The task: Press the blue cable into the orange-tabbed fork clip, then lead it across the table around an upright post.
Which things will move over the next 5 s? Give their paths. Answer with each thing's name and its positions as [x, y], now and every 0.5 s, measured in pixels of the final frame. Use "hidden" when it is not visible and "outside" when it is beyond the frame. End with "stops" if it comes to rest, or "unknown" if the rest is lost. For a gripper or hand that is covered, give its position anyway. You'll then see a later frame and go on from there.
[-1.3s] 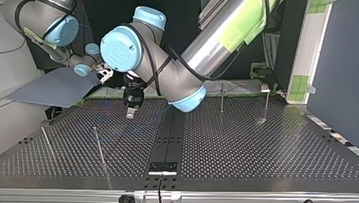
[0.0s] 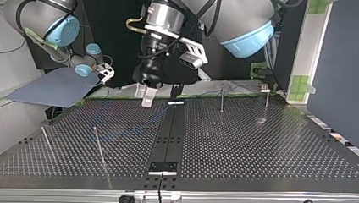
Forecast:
robot's left gripper: [144, 101] [149, 91] [158, 80] [169, 71] [180, 67] [195, 67] [200, 57] [202, 49] stops

